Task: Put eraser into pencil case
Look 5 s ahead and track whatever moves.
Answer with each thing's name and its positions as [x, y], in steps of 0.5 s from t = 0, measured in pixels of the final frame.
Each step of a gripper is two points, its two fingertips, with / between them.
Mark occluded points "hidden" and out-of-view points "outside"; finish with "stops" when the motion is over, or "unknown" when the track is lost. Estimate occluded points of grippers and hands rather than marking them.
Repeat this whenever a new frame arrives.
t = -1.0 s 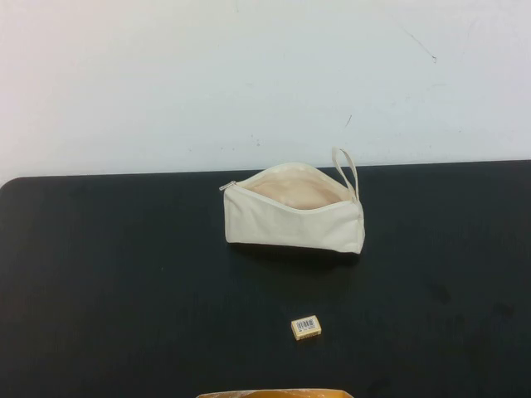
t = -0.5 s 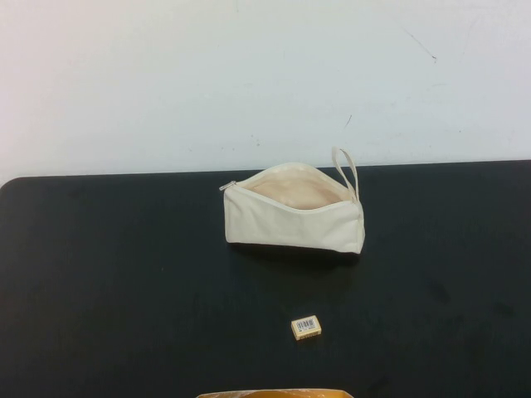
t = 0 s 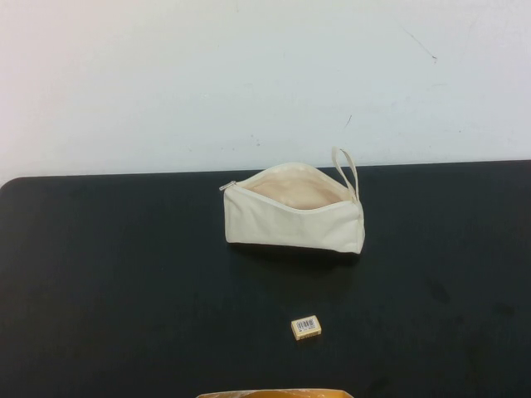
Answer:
robot's right gripper: outside outside outside [450, 328]/[450, 328] [324, 340]/[342, 325] [287, 335]/[320, 315] [294, 330]/[314, 317] [309, 193]/[329, 177] [310, 166]/[330, 154] [295, 177]/[326, 159] [331, 148]/[337, 145]

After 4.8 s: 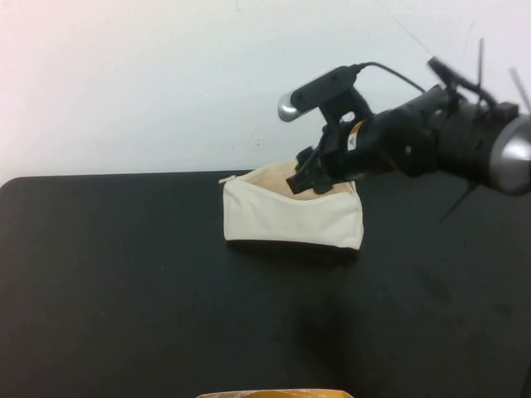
robot's right gripper: [302, 170]/[327, 155] [410, 139]/[410, 138] outside outside outside outside stops

